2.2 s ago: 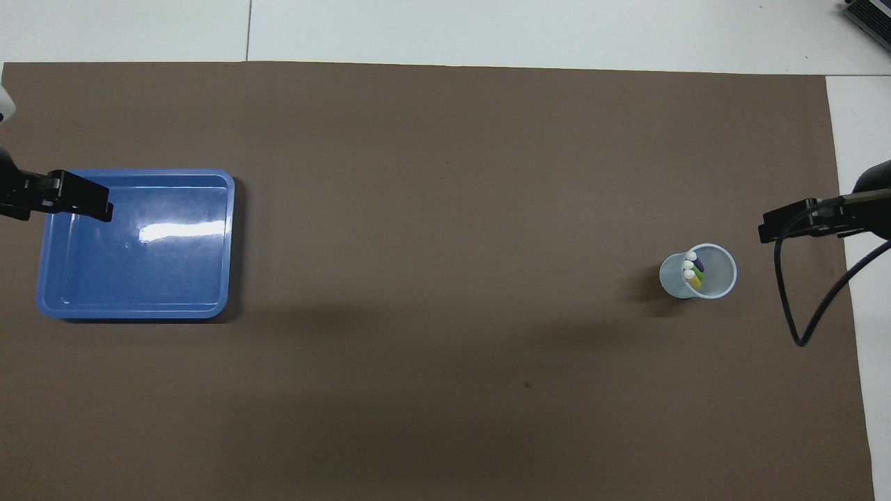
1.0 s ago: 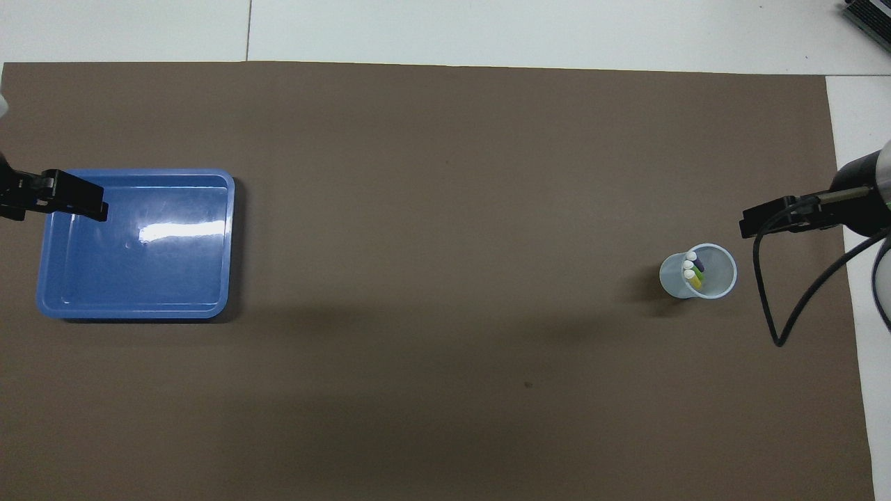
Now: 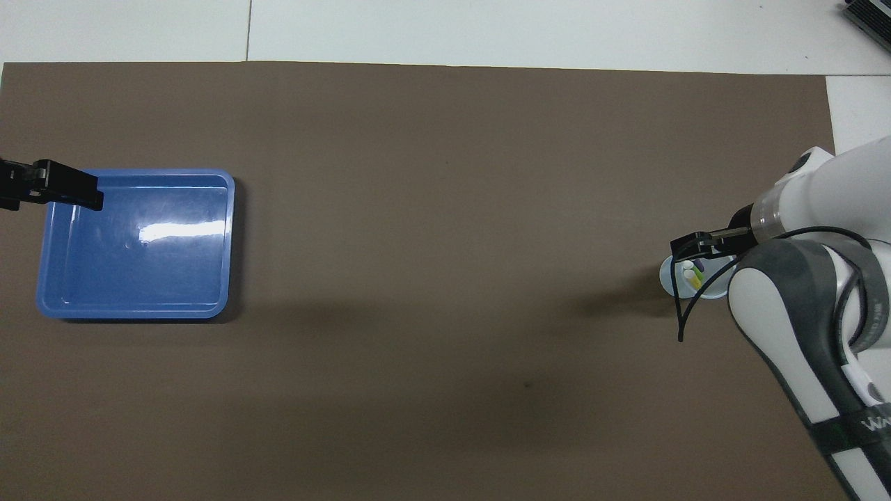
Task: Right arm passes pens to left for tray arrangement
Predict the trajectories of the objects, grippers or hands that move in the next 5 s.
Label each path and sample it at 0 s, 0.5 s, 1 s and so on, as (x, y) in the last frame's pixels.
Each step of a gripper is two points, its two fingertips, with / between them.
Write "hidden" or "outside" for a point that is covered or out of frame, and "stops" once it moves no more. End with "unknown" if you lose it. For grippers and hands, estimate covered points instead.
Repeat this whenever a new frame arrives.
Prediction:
yellow pen: (692, 280) (692, 280) (692, 280) hidden hidden (697, 274) (714, 267) (702, 264) (634, 257) (542, 248) (475, 257)
robot's left gripper: (92, 200)/(13, 200) (93, 200)/(15, 200) (77, 205)/(1, 210) (98, 208)/(23, 213) (188, 216)/(126, 235) (253, 231)/(205, 266) (272, 249)/(227, 284) (282, 239)/(250, 290) (295, 221)/(283, 281) (355, 205)/(359, 271) (384, 202)/(401, 267)
robot's right gripper: (735, 250)/(678, 256) (722, 276)/(671, 274) (713, 280)/(673, 278) (701, 280)/(680, 279) (701, 274)/(687, 273) (717, 276)/(706, 276) (755, 265)/(742, 268) (746, 261)/(733, 265) (662, 265)/(651, 265) (560, 250)/(548, 247) (482, 273)/(470, 269)

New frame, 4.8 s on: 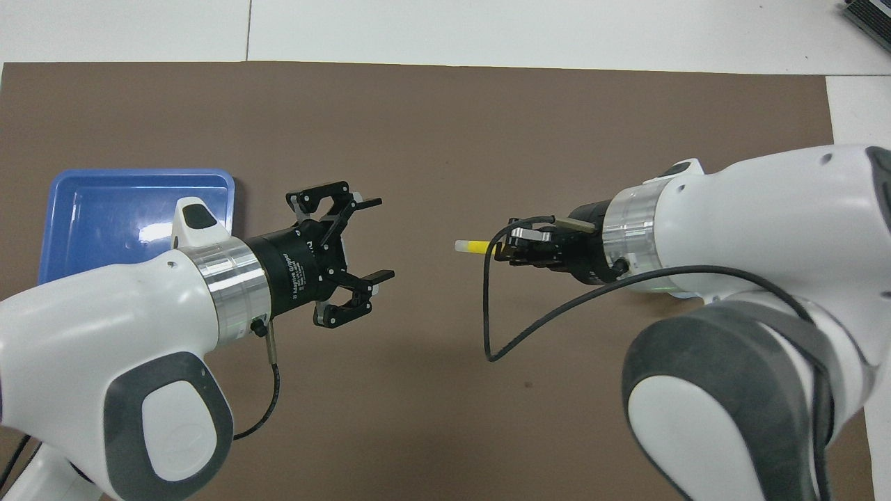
yellow pen: (494, 248) (455, 267) (445, 271) (440, 273) (440, 273) (440, 273) (440, 276) (438, 280) (422, 287) (369, 297) (285, 312)
robot's left gripper: (374, 200)/(387, 267) (392, 208)/(409, 271) (417, 225)/(432, 287) (433, 245)/(441, 281) (434, 251)/(442, 286) (428, 258)/(433, 281) (428, 265)/(430, 277) (426, 268)/(428, 280) (424, 272)/(425, 284) (365, 282)/(362, 294) (286, 294)/(278, 302)
robot's right gripper: (510, 257)/(498, 254) (473, 278)/(461, 274) (461, 285)/(450, 281) (461, 284)/(449, 279) (461, 284)/(449, 279) (461, 284)/(449, 279) (462, 285)/(450, 280) (460, 288)/(448, 284) (484, 288)/(441, 271) (561, 274)/(499, 266) (657, 264)/(596, 272)

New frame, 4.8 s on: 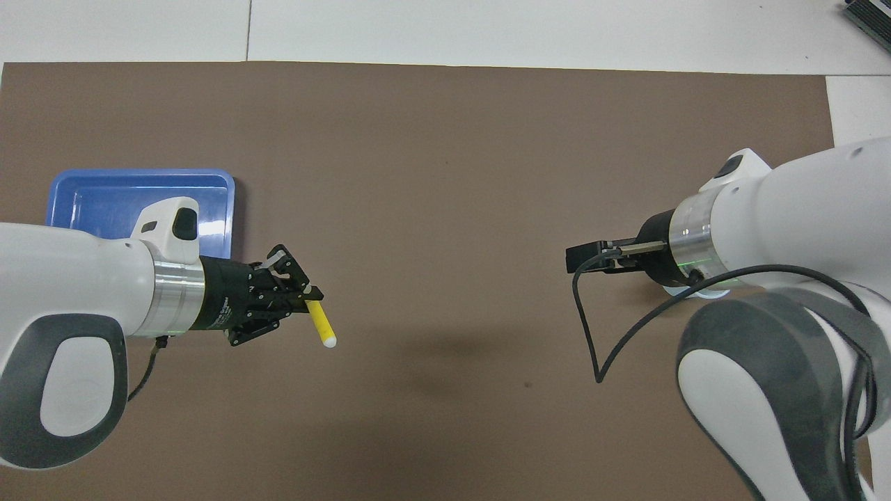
yellow pen: (316, 313) (225, 310) (165, 300) (159, 280) (174, 264) (190, 255) (193, 252) (196, 251) stops
green pen: hidden hidden hidden hidden hidden (697, 277) (708, 274) (715, 267) (700, 262) (613, 269) (523, 259)
robot's left gripper: (315, 292)/(309, 301) (224, 291)/(214, 296) (166, 288)/(155, 290) (167, 262)/(156, 262) (182, 249)/(172, 249) (198, 242)/(189, 242) (200, 238)/(190, 237) (211, 237)/(189, 236) (219, 229)/(182, 230) (219, 213)/(172, 220) (235, 191)/(193, 219)
robot's right gripper: (634, 262)/(572, 265) (695, 271)/(636, 286) (717, 261)/(670, 275) (712, 273)/(674, 283) (707, 278)/(681, 285) (703, 278)/(691, 281) (725, 275)/(715, 279) (749, 260)/(738, 265) (723, 254)/(713, 260) (631, 268)/(620, 270) (538, 256)/(527, 256)

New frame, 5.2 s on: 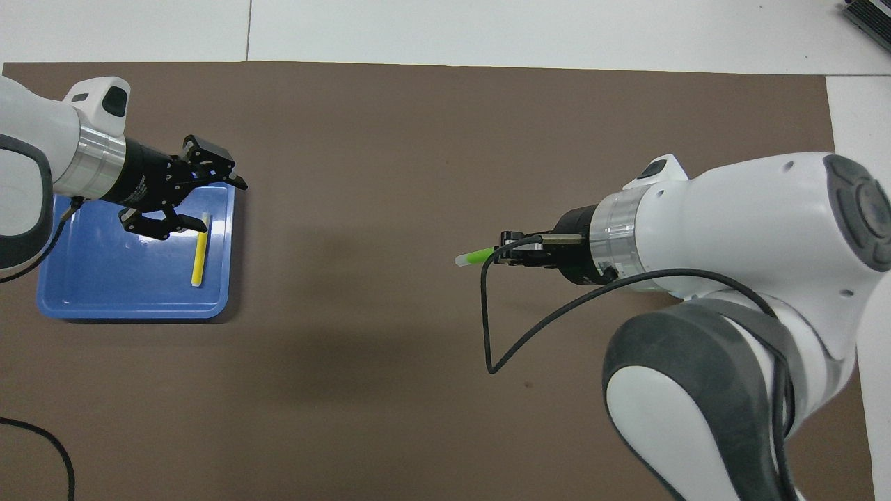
green pen: (490, 255) (430, 260) (388, 271) (377, 277) (377, 277) (375, 278) (372, 282) (342, 291) (281, 307) (189, 321) (100, 319)
robot's left gripper: (239, 183)/(203, 223) (259, 165)/(244, 225) (313, 185)/(310, 248) (333, 222)/(336, 285) (373, 249)/(379, 302) (375, 263)/(378, 285) (375, 273)/(376, 286) (376, 283)/(376, 297) (303, 292)/(299, 305) (203, 311)/(194, 318) (111, 312)/(99, 314)
robot's right gripper: (509, 257)/(498, 256) (445, 267)/(434, 265) (393, 285)/(381, 282) (392, 286)/(381, 283) (392, 287)/(381, 283) (393, 287)/(381, 283) (393, 286)/(382, 282) (404, 288)/(376, 277) (479, 303)/(418, 291) (579, 294)/(517, 299) (671, 270)/(616, 290)

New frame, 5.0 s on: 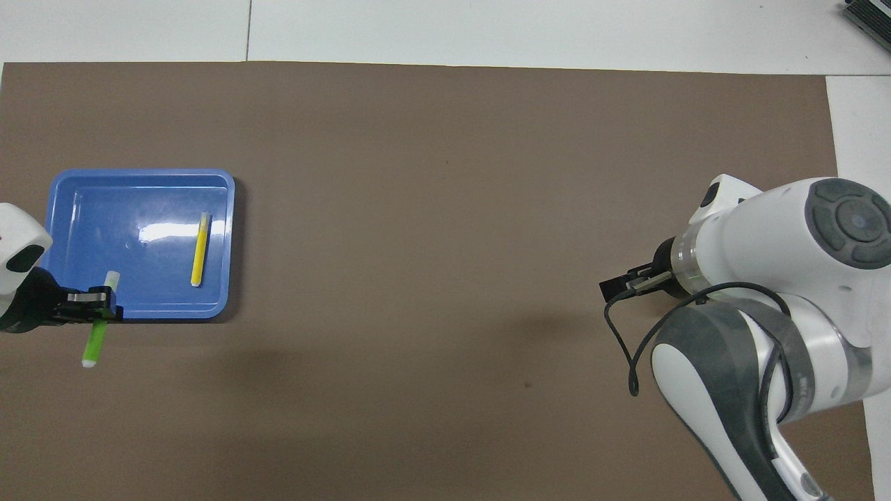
green pen: (100, 320) (100, 296) (120, 278) (143, 269) (148, 264) stops
purple pen: hidden hidden hidden hidden hidden hidden (704, 278) (719, 272) (712, 262) (631, 257) (514, 247)
robot's left gripper: (114, 313)/(102, 315) (113, 292)/(102, 292) (132, 274)/(121, 274) (153, 263)/(144, 263) (156, 258)/(146, 258) (157, 257)/(135, 255) (159, 252)/(132, 251) (151, 234)/(109, 239) (162, 218)/(113, 236) (187, 199)/(139, 238) (214, 182)/(182, 243)
robot's right gripper: (668, 270)/(612, 289) (702, 269)/(654, 289) (707, 259)/(668, 279) (699, 261)/(669, 276) (700, 263)/(675, 274) (696, 265)/(682, 272) (703, 261)/(694, 266) (736, 259)/(727, 266) (741, 245)/(731, 252) (649, 246)/(639, 251) (527, 241)/(514, 242)

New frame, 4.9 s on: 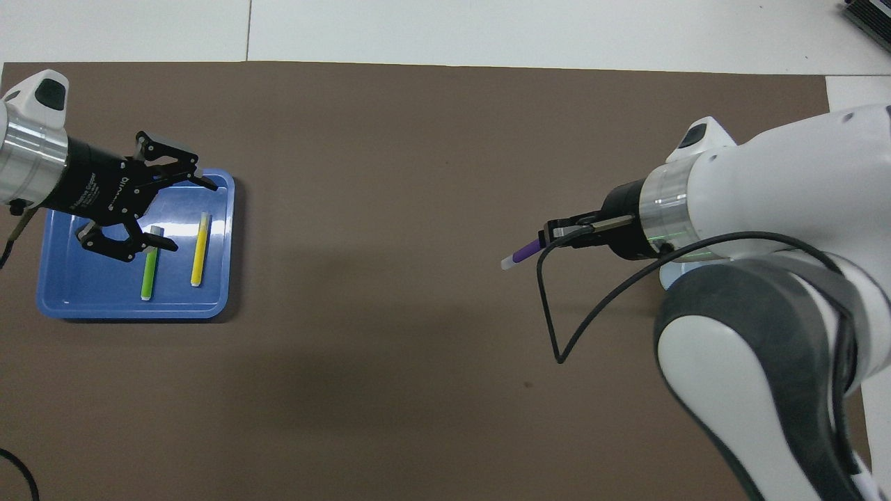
purple pen: (533, 248) (434, 244) (371, 255) (365, 261) (361, 264) (361, 264) (359, 264) (346, 270) (305, 280) (231, 311) (123, 320)
robot's left gripper: (210, 185)/(174, 242) (246, 178)/(234, 249) (301, 194)/(300, 266) (355, 211)/(357, 282) (373, 234)/(375, 291) (363, 233)/(365, 285) (354, 251)/(355, 270) (349, 258)/(349, 271) (326, 268)/(325, 281) (237, 298)/(230, 309) (123, 312)/(111, 316)
robot's right gripper: (551, 239)/(540, 240) (449, 241)/(436, 238) (393, 258)/(380, 253) (385, 264)/(372, 258) (383, 265)/(370, 260) (383, 265)/(371, 260) (383, 266)/(371, 261) (379, 272)/(366, 267) (420, 278)/(368, 257) (542, 286)/(480, 280) (635, 280)/(572, 284)

